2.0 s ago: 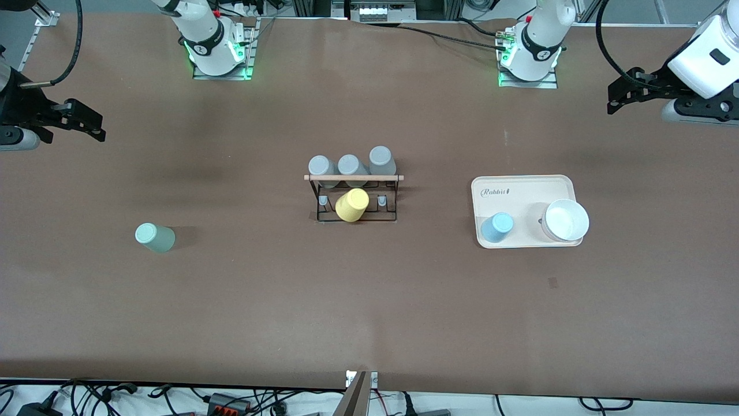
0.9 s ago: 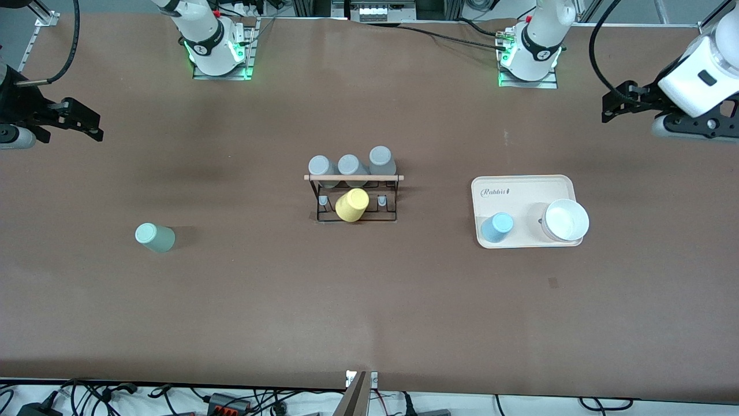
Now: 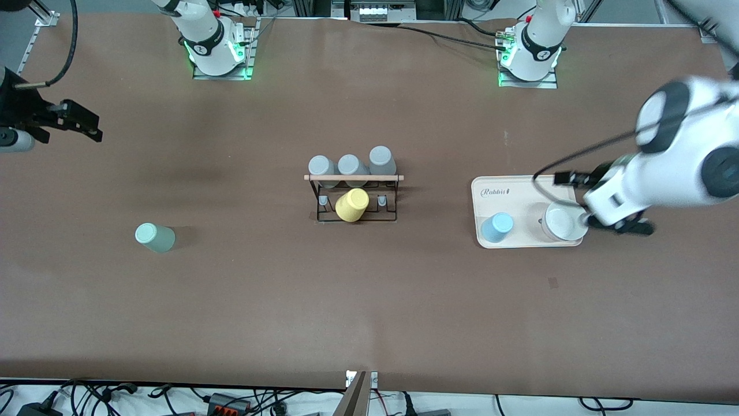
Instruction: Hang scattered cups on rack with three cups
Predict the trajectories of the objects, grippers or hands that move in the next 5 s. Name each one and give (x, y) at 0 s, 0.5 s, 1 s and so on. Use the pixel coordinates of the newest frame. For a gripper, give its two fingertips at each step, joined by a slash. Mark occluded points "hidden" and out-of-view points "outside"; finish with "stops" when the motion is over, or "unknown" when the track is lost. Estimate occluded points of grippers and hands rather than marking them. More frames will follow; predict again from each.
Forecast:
light blue cup: (498, 226) (498, 226) (498, 226) (498, 226) (495, 229) (494, 230) (480, 222) (436, 201) hidden (383, 194) (380, 202)
robot's left gripper: (555, 183)/(593, 188) (514, 206)/(546, 212) (495, 206)/(526, 213) (489, 210)/(519, 216) (486, 217)/(515, 223) (489, 220)/(509, 224) (476, 212)/(497, 217) (418, 178)/(440, 186) (391, 165)/(415, 171) (379, 167)/(403, 174) (377, 176)/(399, 182)
robot's right gripper: (50, 140)/(98, 139) (58, 158)/(105, 158) (61, 149)/(107, 148) (62, 147)/(108, 146) (71, 153)/(116, 152) (86, 187)/(127, 186) (106, 213)/(142, 212) (118, 233)/(151, 231) (130, 233)/(162, 231) (131, 234)/(162, 232) (137, 235)/(159, 233)

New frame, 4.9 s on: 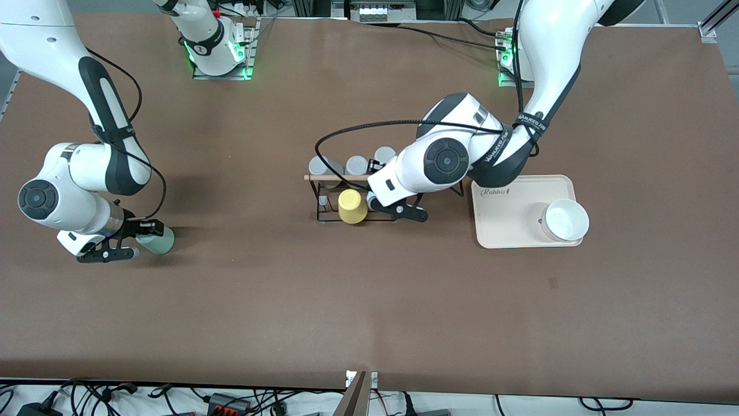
mint green cup: (155, 237) (152, 231) (174, 220) (231, 203) (260, 200) (288, 197) (317, 194) (320, 203) (322, 204) stops
robot's left gripper: (376, 173)/(398, 179) (377, 185)/(399, 191) (395, 207)/(429, 212) (511, 235)/(549, 233) (577, 179)/(622, 174) (558, 154)/(604, 150) (560, 149)/(606, 146) (560, 145)/(606, 143) (561, 139)/(607, 137) (562, 136)/(609, 139) (562, 133)/(609, 136)
robot's right gripper: (137, 234)/(159, 233) (128, 232)/(151, 229) (135, 221)/(161, 216) (210, 197)/(236, 196) (287, 173)/(312, 174) (302, 182)/(326, 184) (303, 186)/(327, 188) (303, 197)/(328, 199) (306, 201)/(330, 203) (312, 197)/(336, 199) (287, 206)/(324, 210)

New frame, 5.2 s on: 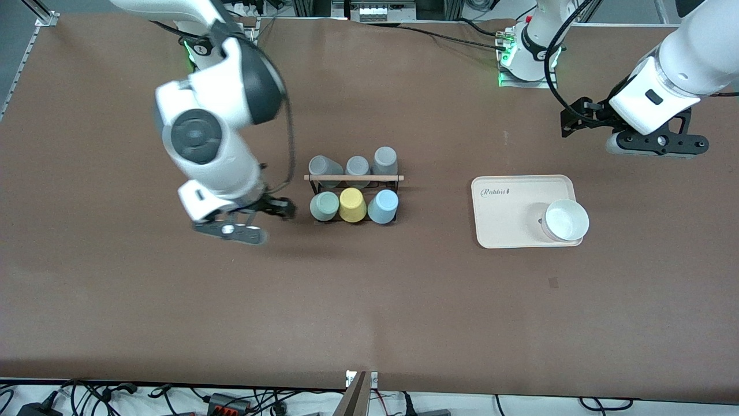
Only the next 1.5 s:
robot's right gripper: (248, 208)/(286, 217) (168, 198)/(210, 207) (105, 173)/(150, 179) (91, 153)/(135, 158)

